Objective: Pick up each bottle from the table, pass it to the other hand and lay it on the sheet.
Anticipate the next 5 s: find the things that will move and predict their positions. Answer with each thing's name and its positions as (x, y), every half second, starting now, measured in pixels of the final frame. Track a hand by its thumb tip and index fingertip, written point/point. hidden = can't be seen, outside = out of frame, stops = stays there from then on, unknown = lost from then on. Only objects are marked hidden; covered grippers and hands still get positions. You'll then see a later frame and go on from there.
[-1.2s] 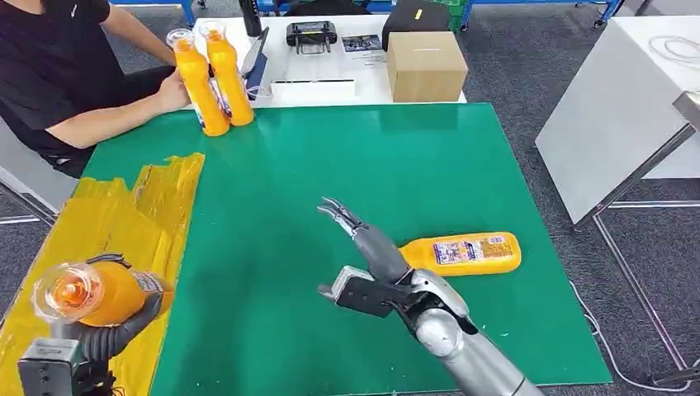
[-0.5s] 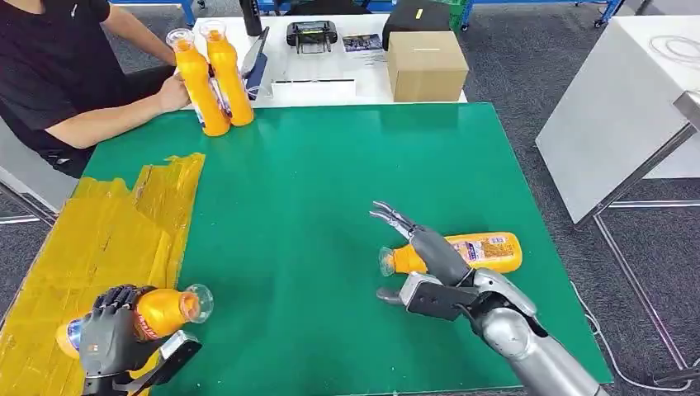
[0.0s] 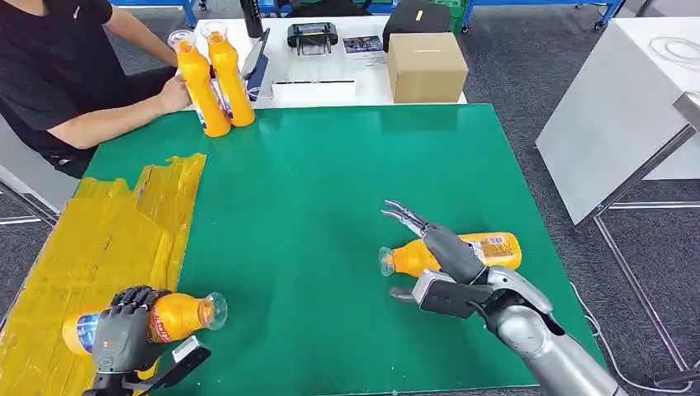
orange juice bottle: (140, 323) (150, 322) (150, 324) (151, 327) (151, 329) (101, 290) (51, 250) (1, 210) (90, 143) (163, 89) (168, 88)
left robot hand: (155, 356)/(164, 291) (153, 356)/(176, 284) (124, 344)/(135, 275) (96, 332)/(94, 265) (67, 321)/(54, 255) (44, 325)/(46, 249) (22, 329)/(38, 243) (0, 334)/(31, 237) (0, 325)/(35, 231) (0, 316)/(40, 224) (0, 308)/(51, 220)
right robot hand: (390, 291)/(382, 211) (395, 290)/(385, 211) (403, 294)/(394, 217) (410, 299)/(404, 222) (418, 303)/(413, 228) (441, 292)/(435, 220) (464, 281)/(457, 212) (487, 270)/(479, 205) (486, 275)/(476, 211) (485, 281)/(472, 218) (483, 291)/(466, 231)
human hand on the left: (179, 75)/(195, 85) (179, 77)/(195, 85) (148, 75)/(162, 85) (116, 74)/(129, 84) (84, 72)/(96, 83) outside outside outside outside (154, 109)/(175, 128) (128, 93)/(141, 101)

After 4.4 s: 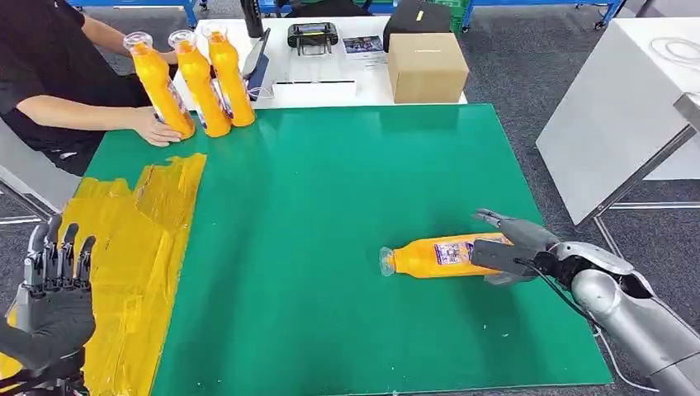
orange juice bottle: (455, 255) (453, 256) (451, 260) (446, 270) (394, 232) (309, 187) (255, 196) (226, 231) (198, 267) (185, 282) (153, 285)
left robot hand: (0, 317)/(38, 225) (0, 309)/(49, 221) (4, 300)/(60, 215) (19, 289)/(75, 208) (48, 290)/(91, 213) (127, 287)/(129, 210) (188, 289)/(162, 210) (200, 293)/(177, 220) (211, 297)/(191, 231) (215, 299)/(199, 238) (184, 304)/(174, 241)
right robot hand: (486, 279)/(474, 216) (484, 289)/(468, 228) (483, 297)/(464, 241) (481, 298)/(466, 249) (421, 272)/(423, 221) (332, 243)/(346, 185) (282, 254)/(292, 193) (261, 281)/(260, 220) (240, 308)/(228, 248) (231, 321)/(215, 261) (240, 311)/(234, 240)
human hand on the left: (160, 112)/(182, 133) (134, 96)/(148, 106) (113, 84)/(121, 84) outside outside (99, 148)/(108, 154) (96, 145)/(108, 151) outside outside outside outside
human hand on the right: (176, 61)/(186, 63) outside outside (115, 77)/(127, 87) (121, 84)/(134, 99) (126, 84)/(136, 95) stops

